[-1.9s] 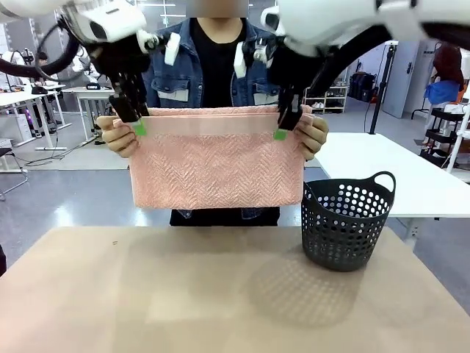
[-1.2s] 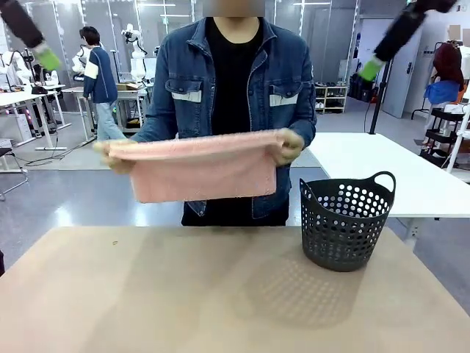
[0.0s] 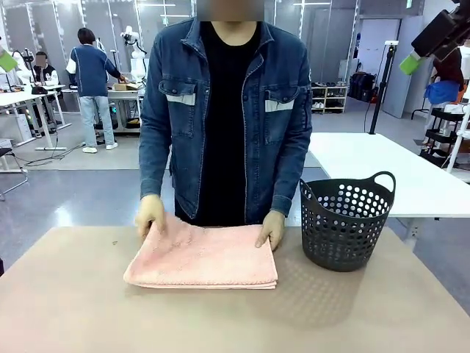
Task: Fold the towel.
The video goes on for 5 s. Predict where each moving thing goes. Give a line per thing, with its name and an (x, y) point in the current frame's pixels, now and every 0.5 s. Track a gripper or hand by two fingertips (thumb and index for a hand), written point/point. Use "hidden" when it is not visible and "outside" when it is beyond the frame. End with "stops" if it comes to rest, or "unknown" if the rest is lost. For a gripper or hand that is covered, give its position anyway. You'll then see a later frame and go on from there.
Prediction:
pink towel: (204, 256) (238, 256) (239, 258) (229, 272) (220, 303) stops
black perforated basket: (345, 223) (345, 223) (345, 223) (345, 223) (345, 223) (345, 223) (345, 223) (347, 215) (356, 173) (366, 132) (365, 141)
hand on the left: (162, 232)/(147, 235) (248, 214)/(245, 232) (230, 219)/(231, 233) (166, 204)/(162, 210) (158, 211)/(155, 218) (145, 219)/(142, 226) (161, 229)/(154, 238) (179, 227)/(172, 236) (243, 217)/(234, 225) (307, 208)/(296, 214) (306, 200)/(311, 203)
hand on the right: (258, 246)/(271, 249) (260, 238)/(271, 247) (251, 227)/(268, 245) (242, 249)/(260, 259) (243, 271)/(260, 281) (272, 236)/(276, 244) (308, 187)/(304, 195) (327, 179)/(316, 183) (335, 152)/(328, 158) (342, 125)/(339, 133) (345, 126)/(342, 136)
robot's left gripper: (11, 69)/outside (11, 69)/outside (11, 69)/outside (11, 69)/outside (11, 69)/outside (11, 69)/outside (11, 69)/outside (11, 69)/outside (11, 69)/outside (11, 69)/outside (20, 77)/outside

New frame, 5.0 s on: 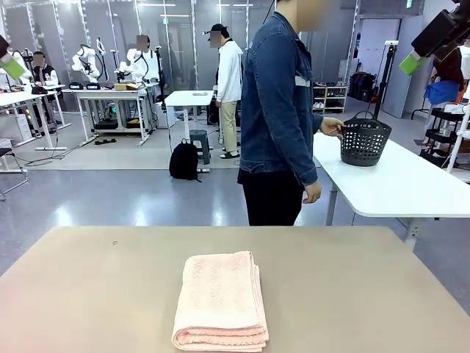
pink towel: (220, 302) (220, 302) (220, 302) (220, 302) (220, 302) (220, 302) (221, 302) (221, 301) (205, 301) (149, 302) (91, 300)
black perforated basket: (365, 141) (375, 140) stops
hand on the left: (306, 200)/(311, 203) (278, 210)/(285, 213) (295, 208)/(302, 209) (298, 210)/(305, 211) (308, 216)/(316, 217) (307, 218)/(315, 219) (292, 202)/(298, 203) (284, 194)/(291, 195) (287, 195)/(294, 196) (293, 198)/(300, 198) (295, 199)/(301, 199)
hand on the right: (345, 126)/(342, 136) (356, 124)/(352, 137) (316, 153)/(313, 160) outside outside outside outside outside outside outside outside
robot's left gripper: (20, 77)/outside (77, 147)/(53, 145) (141, 226)/(117, 232) (174, 263)/(150, 274) (191, 278)/(170, 294) (197, 288)/(177, 304) (205, 295)/(197, 303) (205, 297)/(197, 306) (197, 292)/(194, 295) (139, 294)/(136, 297) (64, 295)/(61, 297)

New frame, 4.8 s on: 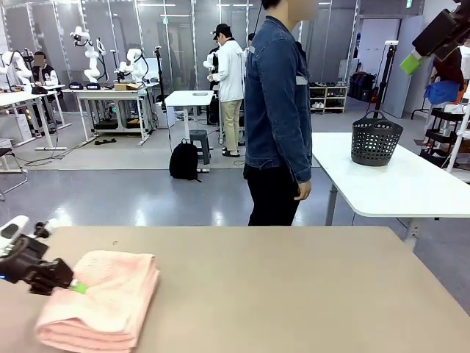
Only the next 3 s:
pink towel: (101, 302) (77, 298) (52, 294) (41, 294) stops
robot's left gripper: (91, 293)/(88, 296) (37, 286)/(34, 288) (24, 280)/(19, 283) (14, 271)/outside outside outside outside

